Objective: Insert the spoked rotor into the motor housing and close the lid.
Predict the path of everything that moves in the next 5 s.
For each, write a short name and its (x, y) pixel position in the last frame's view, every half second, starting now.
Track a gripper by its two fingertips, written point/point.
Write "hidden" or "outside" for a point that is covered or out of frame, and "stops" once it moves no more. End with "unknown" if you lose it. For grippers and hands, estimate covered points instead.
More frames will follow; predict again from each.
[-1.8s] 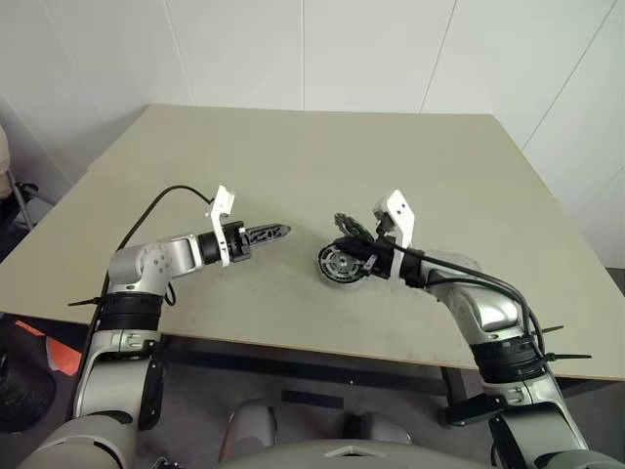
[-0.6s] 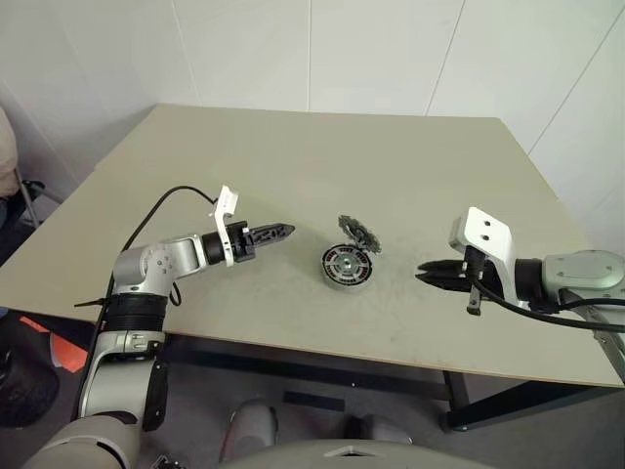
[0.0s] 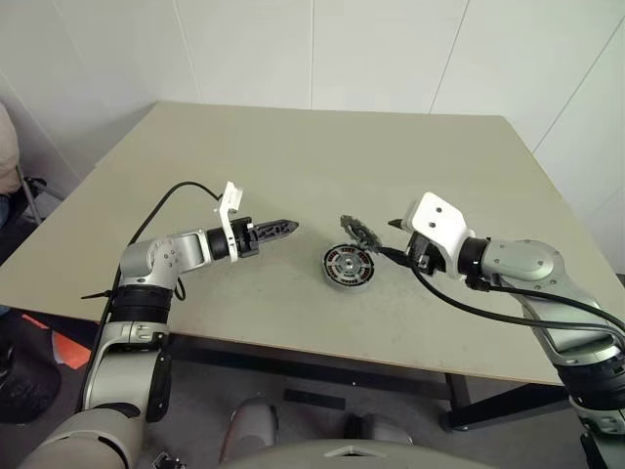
round metal motor housing: (349, 268) (349, 267) (350, 267) (352, 258) (359, 247) (366, 235) (352, 237) (348, 234) (341, 234) (335, 235) (330, 235)
grey motor lid: (360, 234) (355, 233) (350, 232) (351, 225) (363, 222) (375, 218) (355, 223) (349, 225) (342, 229) (336, 229) (331, 230)
spoked rotor: (349, 265) (350, 264) (351, 263) (353, 254) (360, 243) (366, 232) (352, 233) (350, 231) hidden hidden hidden
right gripper: (377, 249)/(388, 223) (370, 243)/(377, 226) (363, 236)/(367, 228) (364, 228)/(366, 224) (376, 226)/(378, 222) (388, 224)/(390, 221) (369, 229)/(371, 226) (358, 233)/(360, 229) (344, 236)/(348, 234) stops

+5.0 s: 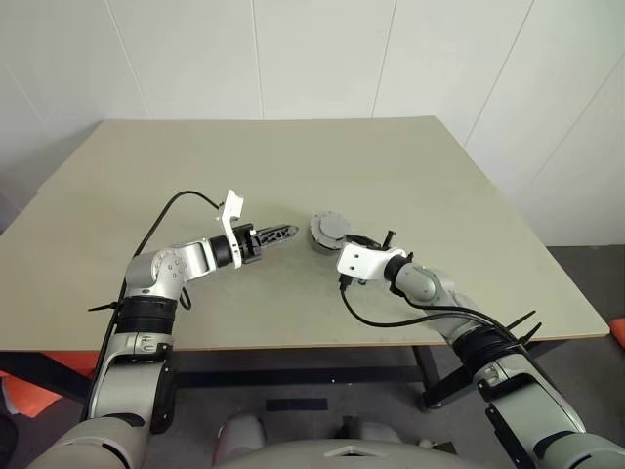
right gripper: (344, 238)/(347, 234) (341, 231)/(344, 226) (339, 227)/(343, 220) (328, 232)/(337, 220) (315, 233)/(331, 216) (308, 233)/(327, 211) (312, 232)/(330, 209) (323, 233)/(341, 213) stops

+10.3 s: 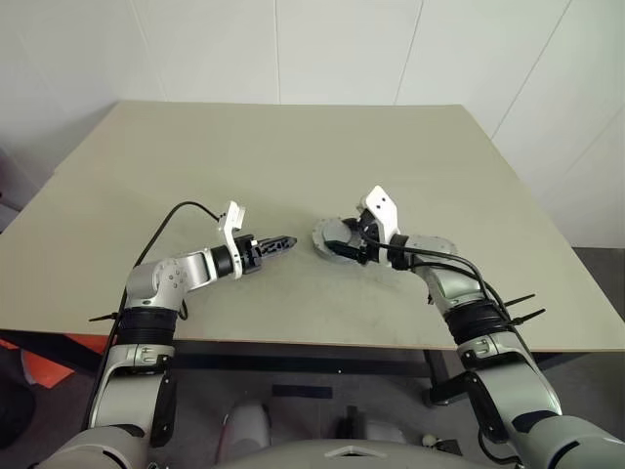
left gripper: (297, 238)/(295, 241) (297, 239)/(295, 242) (297, 239)/(295, 242) (297, 240)/(296, 242) (297, 240)/(295, 242) (312, 217)/(310, 219) (330, 192)/(328, 195) (350, 205)/(348, 207) (346, 224)/(345, 225) (344, 223)/(342, 221) (350, 235)/(348, 232)

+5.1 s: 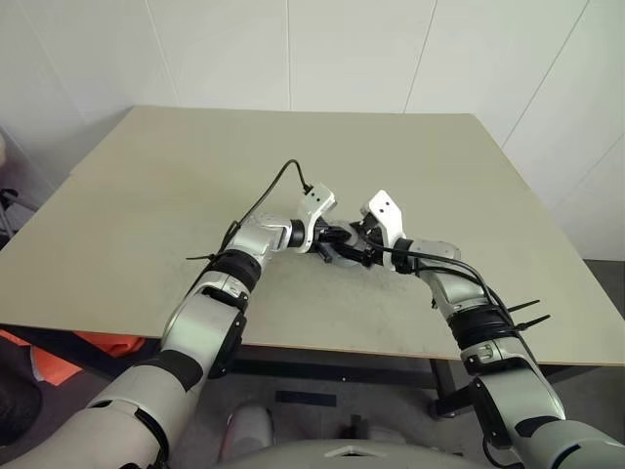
round metal motor housing: (345, 244) (345, 244) (346, 244) (347, 243) (349, 242) (351, 242) (350, 242) (344, 240) (338, 237) stops
grey motor lid: (345, 239) (345, 239) (346, 239) (347, 238) (349, 237) (351, 237) (350, 237) (344, 235) (338, 232) stops
left gripper: (351, 236)/(349, 234) (351, 237)/(349, 234) (352, 237)/(350, 234) (353, 236)/(351, 234) (353, 235)/(352, 233) (353, 235)/(351, 234) (352, 236)/(350, 234) (350, 237)/(348, 235) (343, 234)/(341, 233) (337, 235)/(336, 233) (336, 236)/(334, 234)
right gripper: (332, 245)/(350, 224) (333, 248)/(353, 225) (334, 252)/(356, 228) (343, 252)/(363, 235) (354, 248)/(371, 244) (361, 236)/(374, 250) (359, 246)/(372, 265) (346, 238)/(359, 260) (340, 231)/(355, 255) (341, 226)/(354, 252) (339, 223)/(351, 250)

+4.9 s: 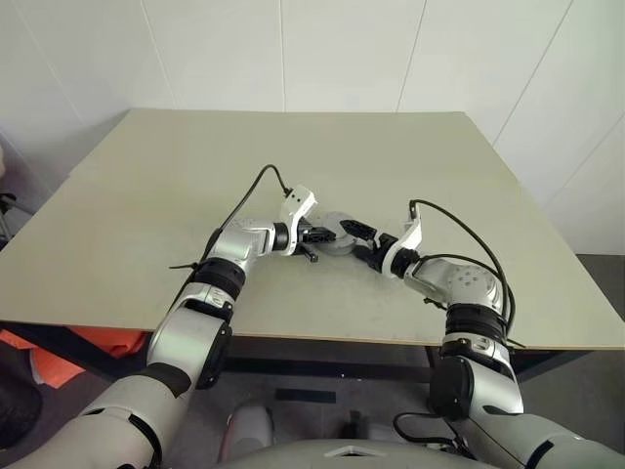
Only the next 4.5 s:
round metal motor housing: (335, 234) (332, 234) (331, 232) (327, 231) (325, 231) (324, 232) (323, 231) (320, 228) (317, 206) (314, 185)
grey motor lid: (335, 230) (332, 229) (331, 228) (327, 226) (325, 226) (324, 227) (323, 226) (320, 222) (317, 199) (314, 177)
left gripper: (336, 236)/(334, 234) (334, 233)/(332, 232) (333, 228)/(331, 229) (324, 205)/(322, 208) (294, 198)/(292, 201) (289, 205)/(288, 208) (291, 209)/(289, 212) (292, 208)/(290, 211) (283, 207)/(282, 210) (274, 206)/(273, 209)
right gripper: (340, 223)/(352, 250) (340, 225)/(350, 247) (342, 227)/(349, 244) (343, 228)/(348, 240) (343, 226)/(348, 240) (342, 226)/(347, 240) (341, 226)/(346, 240) (340, 224)/(343, 237) (338, 202)/(340, 217) (336, 181)/(337, 197)

